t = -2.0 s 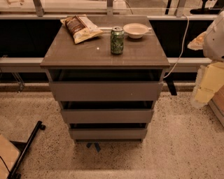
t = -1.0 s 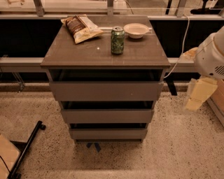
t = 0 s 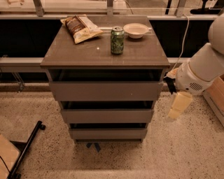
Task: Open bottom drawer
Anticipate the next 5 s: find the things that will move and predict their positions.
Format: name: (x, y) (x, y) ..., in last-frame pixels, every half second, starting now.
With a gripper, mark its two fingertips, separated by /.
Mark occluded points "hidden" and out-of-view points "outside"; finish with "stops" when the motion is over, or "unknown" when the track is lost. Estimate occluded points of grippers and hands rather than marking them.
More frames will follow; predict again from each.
robot gripper with yellow fingers: (167, 75)/(169, 120) (161, 87)/(163, 129) (159, 92)/(160, 129) (156, 94)/(157, 130) (150, 96)/(150, 130) (145, 100)/(145, 131) (143, 105)/(143, 134) (145, 112)/(143, 138) (144, 116)/(141, 142) (143, 120)/(140, 146) (142, 123)/(137, 147)

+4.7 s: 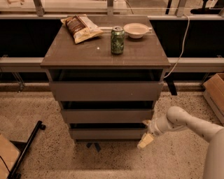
grey bottom drawer: (108, 128) (108, 128) (108, 128) (108, 128) (108, 128) (108, 128) (108, 130) (107, 133) (108, 136) stops
robot gripper with yellow fingers: (143, 122)/(139, 147) (141, 124)/(136, 147) (140, 127)/(134, 147) (138, 128)/(132, 146) (137, 127)/(129, 144) (136, 126)/(127, 142) (133, 129)/(128, 139) (129, 134)/(129, 137) (127, 138)/(128, 141) (127, 140)/(127, 143) (126, 138)/(126, 142)

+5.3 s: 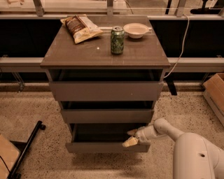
grey bottom drawer: (108, 136) (108, 136) (108, 137) (108, 138) (108, 141) (108, 143) stops
robot gripper with yellow fingers: (127, 133)/(124, 145) (131, 132)/(124, 150) (133, 137)/(125, 152) (133, 142)/(126, 154) (132, 146)/(128, 154) (132, 151)/(131, 155) (135, 155)/(135, 159) (137, 161)/(138, 164) (138, 160)/(139, 164) (137, 160)/(138, 164) (139, 156)/(134, 166)

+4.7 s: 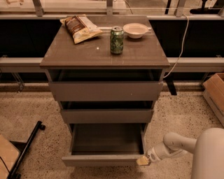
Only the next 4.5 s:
grey bottom drawer: (108, 144) (108, 144) (108, 144) (108, 144) (108, 146) (108, 147) (108, 149) stops
robot gripper with yellow fingers: (137, 160)/(138, 164) (140, 153)/(132, 167) (137, 149)/(127, 167) (136, 149)/(127, 168) (136, 152)/(128, 168) (136, 156)/(131, 168) (136, 160)/(133, 169) (138, 164)/(137, 168) (139, 162)/(135, 170) (140, 160)/(133, 171)

